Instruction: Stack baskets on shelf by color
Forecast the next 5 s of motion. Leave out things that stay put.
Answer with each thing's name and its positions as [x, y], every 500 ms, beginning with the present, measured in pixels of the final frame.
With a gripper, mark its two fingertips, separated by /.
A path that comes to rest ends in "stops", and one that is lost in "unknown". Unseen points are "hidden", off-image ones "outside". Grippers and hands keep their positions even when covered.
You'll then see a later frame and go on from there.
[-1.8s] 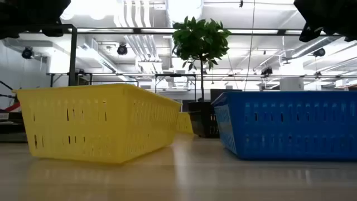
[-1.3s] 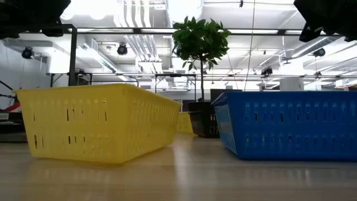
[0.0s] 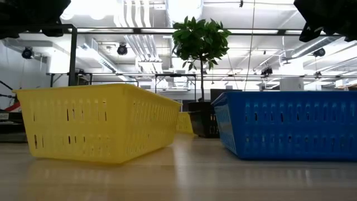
robot's left gripper: [66, 2]/[66, 1] [66, 2]/[66, 2] outside outside outside outside outside outside stops
robot's right gripper: [286, 15]/[286, 15] [286, 15]/[286, 15] [286, 15]/[286, 15] [286, 15]/[286, 15] [287, 14]/[286, 14] [279, 7]/[279, 7] [243, 1]/[243, 1] [216, 41]/[216, 41] [234, 75]/[230, 76] [244, 113]/[237, 110] [241, 120]/[239, 119]

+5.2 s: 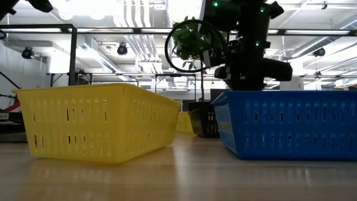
black plastic basket: [216, 122] [206, 75] [138, 57] [125, 69] [109, 85] hidden hidden hidden hidden hidden hidden
robot's left gripper: outside outside outside outside outside outside outside outside [128, 21]/[128, 21] [93, 92]/[93, 92] [88, 105]/[88, 105]
robot's right gripper: [238, 117]/[238, 117] [206, 64]/[206, 64] [138, 51]/[138, 51] [124, 67]/[124, 67] [109, 84]/[109, 84] [108, 85]/[111, 84] [136, 69]/[137, 69] [177, 20]/[177, 20] [216, 9]/[216, 9] [225, 5]/[225, 5] [225, 8]/[225, 8]

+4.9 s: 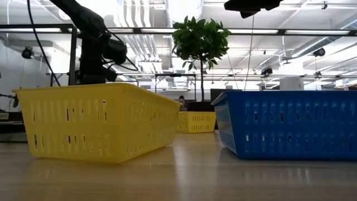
robot's left gripper: [88, 105]/[88, 105] [86, 96]/[86, 96] [81, 90]/[81, 90] [75, 99]/[75, 99] [75, 98]/[75, 98] [89, 60]/[89, 60] outside outside outside outside outside
robot's right gripper: [225, 8]/[225, 8] [225, 8]/[225, 8] [225, 9]/[225, 9] [225, 10]/[225, 10] [226, 11]/[226, 11] [227, 14]/[227, 14] [227, 15]/[227, 15] [228, 19]/[228, 19] stops

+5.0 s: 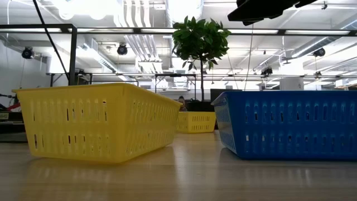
yellow plastic basket: hidden hidden hidden hidden hidden [87, 73] [80, 89] [81, 98] hidden hidden hidden
robot's left gripper: outside outside outside outside [113, 35]/[113, 35] [109, 62]/[109, 62] [97, 86]/[97, 86] [103, 95]/[104, 95] [117, 91]/[124, 90] [127, 69]/[129, 66] [131, 88]/[131, 88]
robot's right gripper: [229, 19]/[229, 19] [229, 19]/[229, 19] [229, 19]/[229, 19] [230, 21]/[230, 21] [232, 25]/[232, 25] [232, 25]/[232, 25] [233, 27]/[233, 27] stops

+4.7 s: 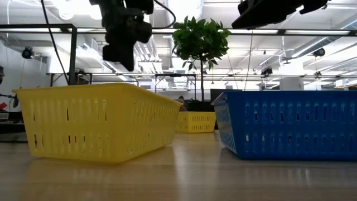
robot's left gripper: [134, 73]/[134, 73] [131, 92]/[131, 92] [123, 97]/[123, 97] [129, 87]/[129, 87] [155, 14]/[154, 14] outside outside outside outside outside outside
robot's right gripper: [233, 28]/[233, 28] [233, 28]/[233, 28] [233, 28]/[233, 28] [233, 28]/[233, 28] [230, 22]/[230, 22] [207, 20]/[207, 20] [162, 30]/[162, 30] [140, 47]/[142, 49] [121, 76]/[129, 76] [127, 110]/[132, 108] [131, 116]/[134, 114]

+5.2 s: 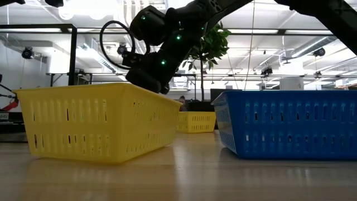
blue plastic basket: hidden hidden [161, 75] [141, 52] [119, 52] [104, 66] [96, 66] [90, 67] [87, 84] hidden hidden
yellow plastic basket: [98, 122] [98, 122] [98, 122] [98, 122] [98, 122] [98, 122] [98, 122] [98, 122] [98, 122] [107, 122] [109, 122]
robot's right gripper: [132, 116]/[133, 115] [146, 97]/[147, 97] [171, 55]/[171, 55] [167, 44]/[167, 44] [155, 41]/[155, 41] [139, 62]/[139, 62] [133, 60]/[133, 60] [125, 61]/[125, 61] [124, 70]/[121, 68] [113, 60]/[107, 54] [126, 77]/[126, 77]

